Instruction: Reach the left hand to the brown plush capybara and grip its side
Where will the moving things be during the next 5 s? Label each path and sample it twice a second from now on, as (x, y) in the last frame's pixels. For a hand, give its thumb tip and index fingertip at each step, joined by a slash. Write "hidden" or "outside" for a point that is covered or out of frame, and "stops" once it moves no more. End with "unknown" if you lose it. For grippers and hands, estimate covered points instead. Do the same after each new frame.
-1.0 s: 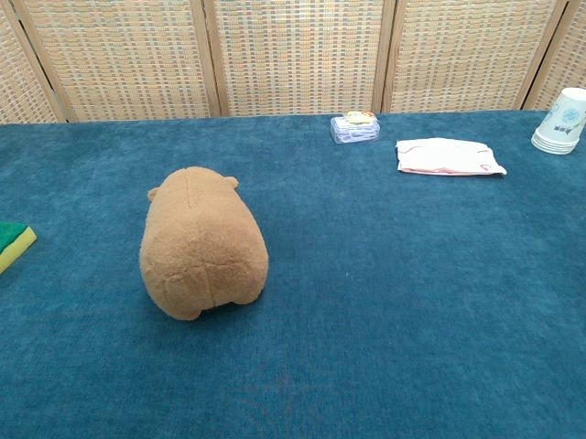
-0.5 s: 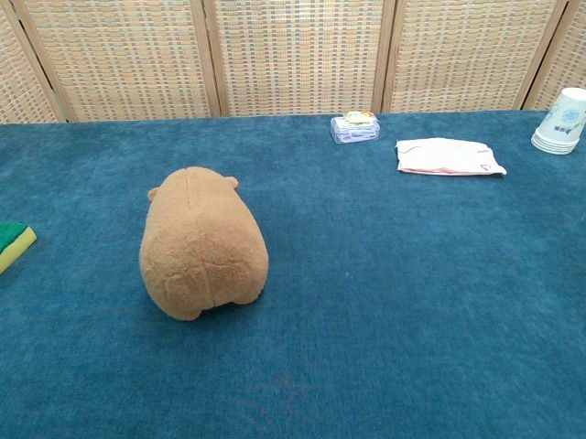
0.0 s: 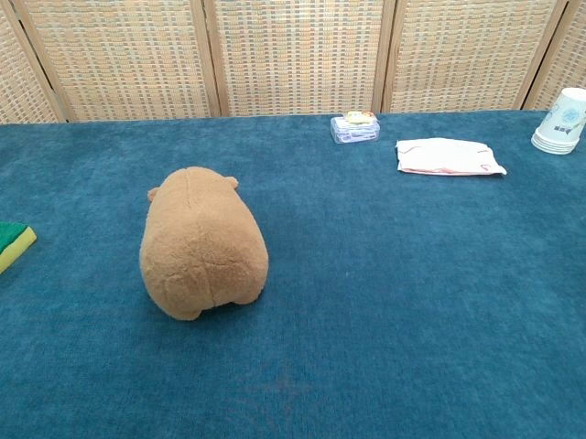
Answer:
black and silver robot hand: outside outside (42, 162)/(60, 137) (93, 188)/(103, 179) (117, 191)/(125, 187) (138, 194)/(146, 190) (143, 196)/(151, 192) (146, 199)/(154, 193) (156, 198)/(164, 189) (163, 191)/(167, 185) (165, 188)/(170, 184)

